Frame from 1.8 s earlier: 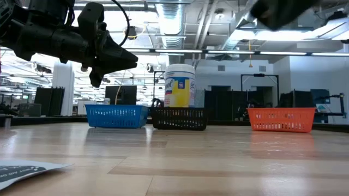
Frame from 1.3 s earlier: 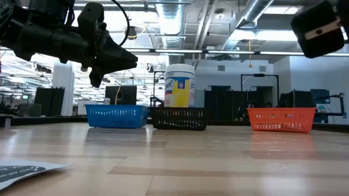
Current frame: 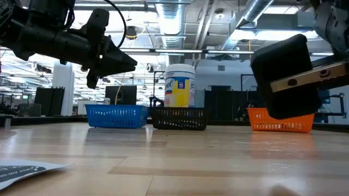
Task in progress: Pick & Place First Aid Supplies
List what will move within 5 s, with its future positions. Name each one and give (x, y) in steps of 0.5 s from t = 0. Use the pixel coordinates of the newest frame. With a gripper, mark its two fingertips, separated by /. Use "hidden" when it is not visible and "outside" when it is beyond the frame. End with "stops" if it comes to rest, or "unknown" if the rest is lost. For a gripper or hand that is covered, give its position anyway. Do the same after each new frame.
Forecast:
small white sachet: hidden (327, 167) (280, 155) (230, 143) (216, 140) (217, 140) (216, 140) (204, 134) (183, 107) (179, 87) hidden
robot's left gripper: (136, 68)/(137, 64) (136, 68)/(138, 64) (135, 69)/(136, 65) (131, 65)/(132, 60) stops
robot's right gripper: outside outside (215, 128)/(215, 128) (209, 106)/(208, 106) (194, 115)/(188, 113) (198, 126)/(194, 125) (195, 135)/(192, 134) (190, 139)/(190, 138) (176, 93)/(176, 93) (178, 88)/(178, 88) (184, 89)/(186, 89)

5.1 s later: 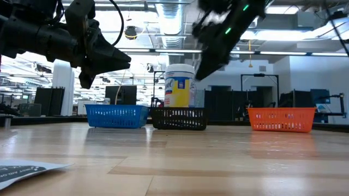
white first aid packet with dark label: (21, 171) (21, 171) (21, 171) (21, 171) (21, 171) (26, 170) (66, 160) (134, 145) (139, 144) (140, 144) (150, 142)
robot's left gripper: (131, 66)/(132, 61) (140, 45)/(139, 39) (151, 18)/(146, 6) (62, 128)/(47, 117) (37, 176)/(5, 176) (20, 182)/outside (121, 140)/(121, 140) (168, 124)/(168, 124) (179, 71)/(179, 66) (167, 137)/(167, 137) (164, 146)/(164, 146)
robot's right gripper: (193, 82)/(195, 82) (245, 26)/(243, 29) (265, 31)/(262, 35) (263, 26)/(260, 30) (265, 24)/(262, 29) (265, 24)/(262, 29) (265, 24)/(262, 29) (263, 31)/(260, 36) (262, 42)/(259, 46) stops

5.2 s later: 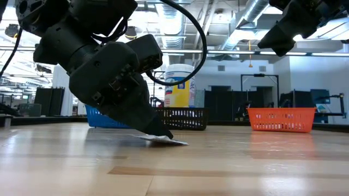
white first aid packet with dark label: (159, 140) (163, 142) (161, 142) (161, 142) (165, 140) (167, 139) (165, 140) (163, 141) (163, 140) (172, 118) (191, 69)
robot's left gripper: (165, 144)/(165, 144) (174, 134)/(174, 134) (178, 129)/(178, 129) (166, 110)/(168, 108) (166, 136)/(168, 136) (167, 145)/(167, 145) (173, 131)/(174, 131) (163, 132)/(164, 133) (158, 140)/(158, 143) (171, 134)/(172, 134) (187, 71)/(190, 71)
robot's right gripper: (262, 42)/(259, 46) (262, 42)/(259, 46) (262, 42)/(259, 46) (262, 42)/(259, 46) (262, 42)/(259, 46) (261, 42)/(258, 46) (250, 65)/(247, 67) (242, 77)/(239, 78) (242, 78)/(240, 79) (242, 78)/(240, 79) (246, 81)/(243, 83)

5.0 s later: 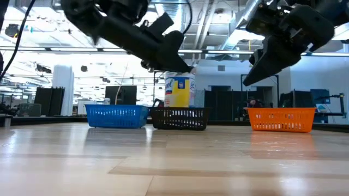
thin white wrapped bandage: hidden hidden hidden hidden hidden hidden (210, 121) (187, 103) (135, 95) (127, 89) (125, 92)
robot's left gripper: (187, 71)/(190, 71) (183, 101)/(188, 102) (193, 81)/(193, 69) (212, 102)/(207, 85) (210, 155)/(185, 151) outside (227, 138)/(227, 138) (199, 111)/(199, 111) (138, 88)/(138, 88) (128, 92)/(131, 92) (135, 87)/(138, 86)

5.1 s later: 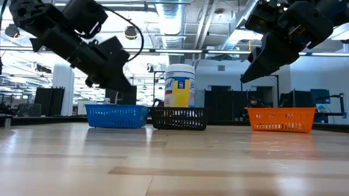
thin white wrapped bandage: (124, 93) (117, 105) (115, 103) hidden hidden hidden hidden hidden hidden hidden hidden
robot's left gripper: (133, 91)/(135, 90) (121, 103)/(123, 103) (125, 102)/(126, 102) (119, 106)/(119, 106) (120, 107)/(120, 107) (140, 80)/(140, 79) (123, 20)/(123, 19) (104, 40)/(104, 40) (100, 39)/(100, 39) (101, 44)/(101, 44) (100, 49)/(100, 48)
robot's right gripper: (244, 79)/(241, 81) (244, 79)/(241, 81) (244, 79)/(241, 81) (244, 79)/(241, 81) (244, 79)/(241, 81) (248, 46)/(245, 49) (287, 30)/(283, 33) (326, 14)/(314, 18) (299, 43)/(292, 45) (288, 48)/(282, 51) (299, 42)/(291, 45)

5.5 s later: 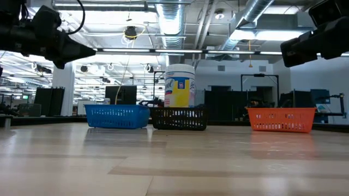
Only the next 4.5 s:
robot's left gripper: (96, 53)/(96, 53) (95, 61)/(95, 61) stops
robot's right gripper: (300, 46)/(292, 49) (303, 31)/(294, 34) (284, 44)/(278, 47) (289, 48)/(283, 51) (295, 63)/(288, 65) (291, 74)/(286, 76) (292, 62)/(287, 64) (288, 58)/(282, 60) (280, 61)/(276, 64) (280, 61)/(276, 64)

